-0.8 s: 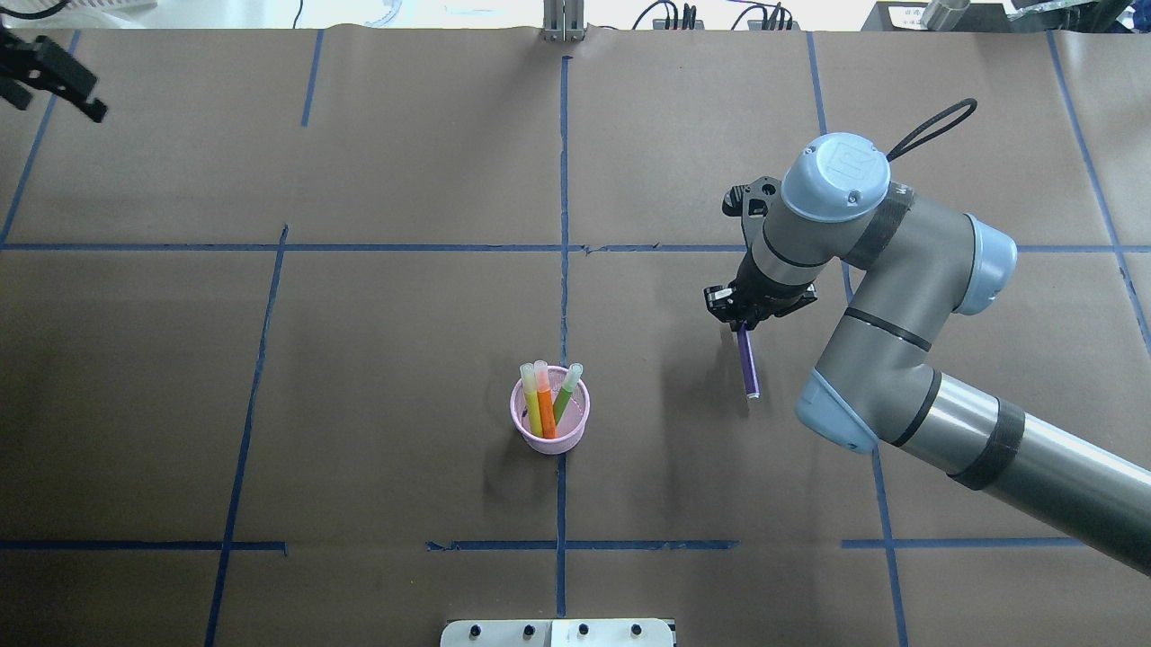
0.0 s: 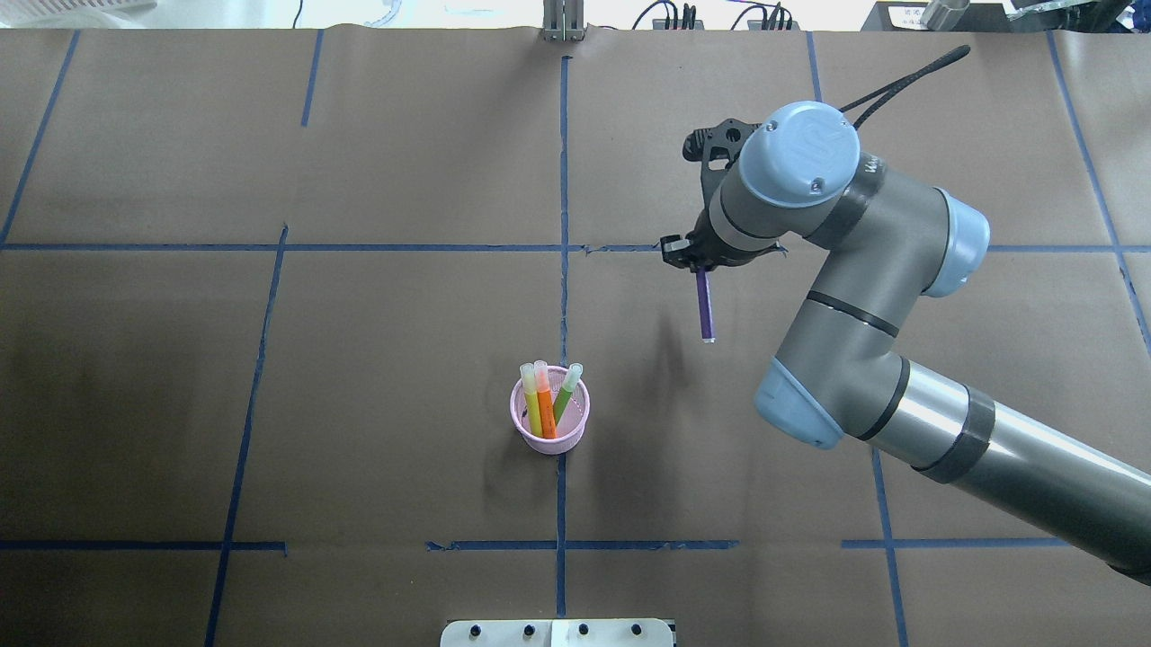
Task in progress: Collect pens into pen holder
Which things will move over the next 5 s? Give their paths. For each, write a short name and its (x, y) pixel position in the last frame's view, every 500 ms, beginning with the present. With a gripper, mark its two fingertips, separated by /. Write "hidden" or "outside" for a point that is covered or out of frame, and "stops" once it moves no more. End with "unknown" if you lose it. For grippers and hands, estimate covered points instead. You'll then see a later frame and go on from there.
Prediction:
purple pen: (703, 297) (680, 243) (650, 221) hidden hidden hidden hidden hidden (552, 401) stops
robot's right gripper: (687, 257)/(699, 256) (669, 196)/(682, 193) (632, 199)/(646, 195) (553, 269)/(568, 264) (522, 335)/(536, 330) (527, 350)/(541, 346) (526, 352)/(544, 347) (504, 348)/(577, 326) (566, 271)/(643, 253) (749, 185)/(821, 165) (920, 155)/(987, 137)

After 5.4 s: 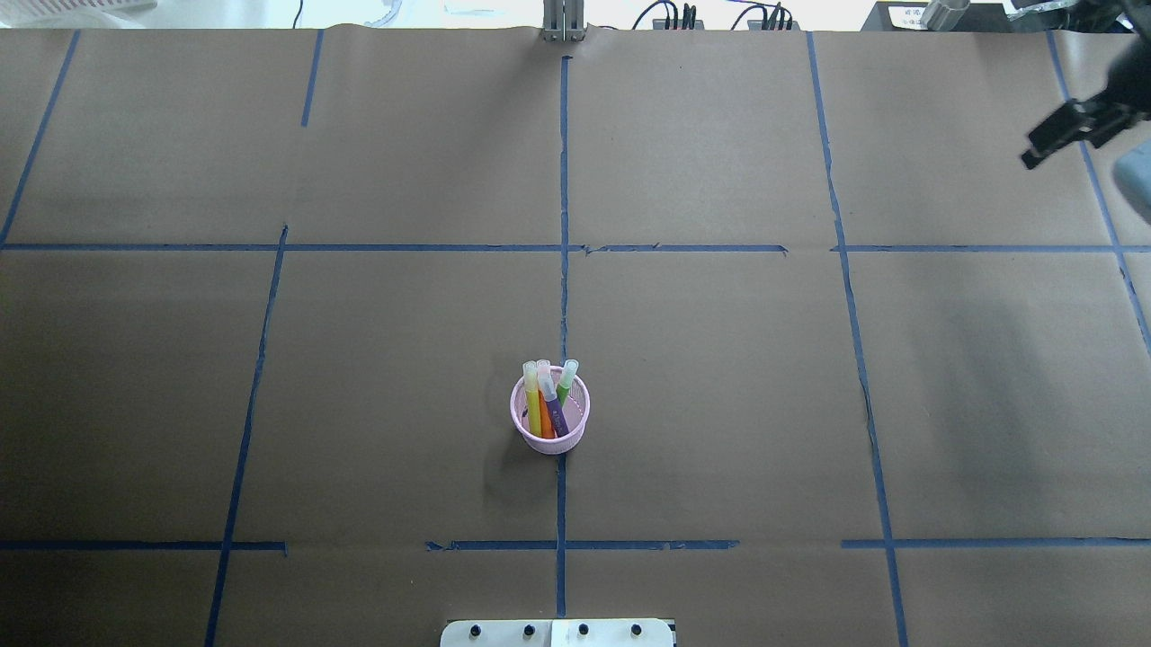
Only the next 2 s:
robot's right gripper: (1055, 169)/(1116, 149) outside outside outside outside

